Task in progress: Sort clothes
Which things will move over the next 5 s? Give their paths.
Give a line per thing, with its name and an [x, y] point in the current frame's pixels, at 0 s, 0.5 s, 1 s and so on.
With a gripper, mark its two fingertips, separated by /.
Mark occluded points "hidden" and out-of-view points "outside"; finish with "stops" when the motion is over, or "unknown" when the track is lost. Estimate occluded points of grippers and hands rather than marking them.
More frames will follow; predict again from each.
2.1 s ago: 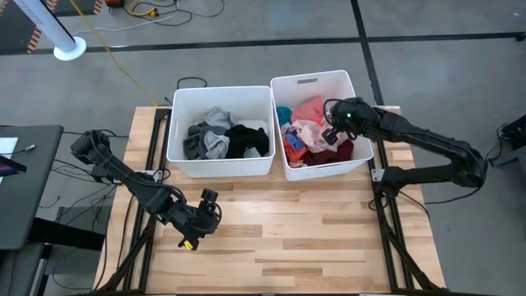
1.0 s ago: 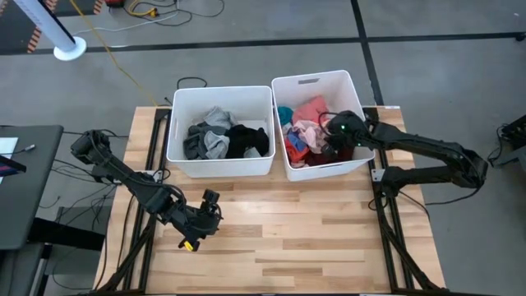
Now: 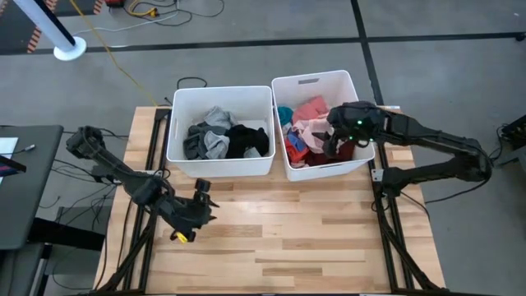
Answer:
robot's left gripper: [220, 208]/[216, 217] [209, 190]/[207, 200] [204, 183]/[203, 194] [203, 183]/[202, 194] [198, 174]/[198, 184] [185, 166]/[184, 176] [181, 176]/[177, 186] [186, 182]/[183, 192] [186, 184]/[183, 194] stops
robot's right gripper: [311, 134]/[317, 123] [323, 141]/[326, 127] [322, 139]/[326, 126] [332, 140]/[339, 131] [332, 136]/[336, 123] [349, 169]/[346, 153] [356, 199]/[349, 182] [346, 199]/[340, 185] [322, 190]/[315, 179] [329, 210]/[319, 202] [329, 224]/[320, 215]

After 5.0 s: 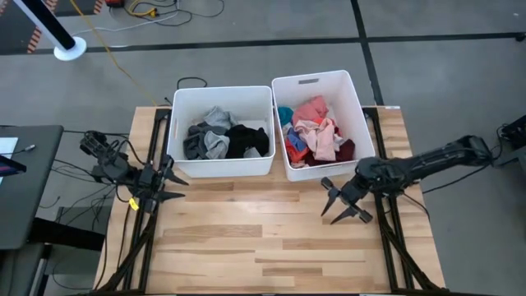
robot's left gripper: [190, 185]/[186, 195] [188, 192]/[183, 201] [196, 201]/[191, 211] [198, 205]/[193, 214] stops
robot's right gripper: [329, 224]/[320, 215] [331, 221]/[324, 213] [328, 213]/[321, 205] [323, 208]/[318, 199] stops

